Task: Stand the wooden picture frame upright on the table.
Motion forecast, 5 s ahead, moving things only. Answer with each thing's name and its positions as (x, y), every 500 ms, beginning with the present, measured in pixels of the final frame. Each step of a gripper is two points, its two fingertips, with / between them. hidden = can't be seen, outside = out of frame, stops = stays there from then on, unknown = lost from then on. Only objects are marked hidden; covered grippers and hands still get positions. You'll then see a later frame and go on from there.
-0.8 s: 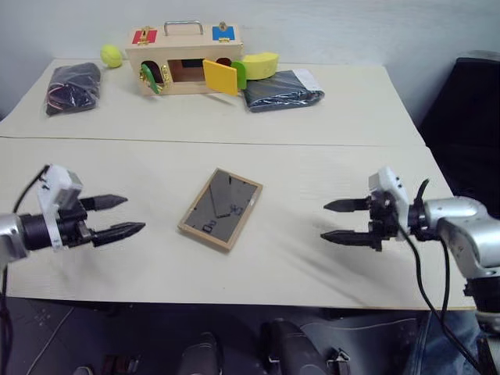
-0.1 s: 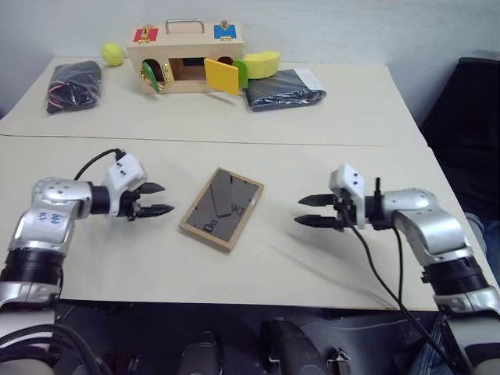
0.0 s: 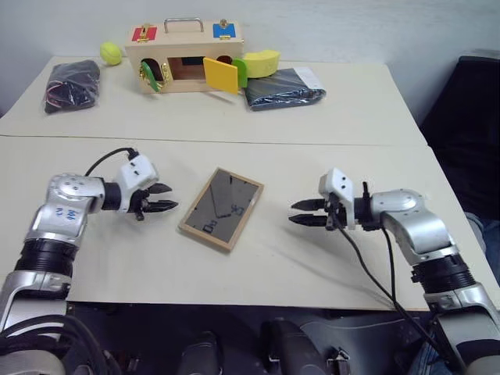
wooden picture frame: (221, 209) (230, 213) (236, 215) (238, 211) (236, 200) (243, 196) (246, 193) (244, 182) (233, 180) (233, 177) (245, 177)
left gripper: (173, 189)/(179, 204) (192, 216)/(196, 222) (208, 226)/(211, 226) (225, 227)/(229, 224) (235, 225)/(239, 221) (238, 225)/(242, 222) (239, 222)/(243, 219) (235, 210)/(239, 207) (217, 202)/(223, 198) (189, 205)/(201, 223) (174, 199)/(194, 231)
right gripper: (291, 206)/(287, 219) (281, 206)/(280, 211) (271, 216)/(271, 218) (263, 226)/(263, 228) (269, 218)/(268, 226) (265, 183)/(258, 209) (274, 162)/(264, 200) (278, 165)/(276, 197) (257, 163)/(259, 178) (254, 165)/(254, 179) (259, 187)/(256, 196)

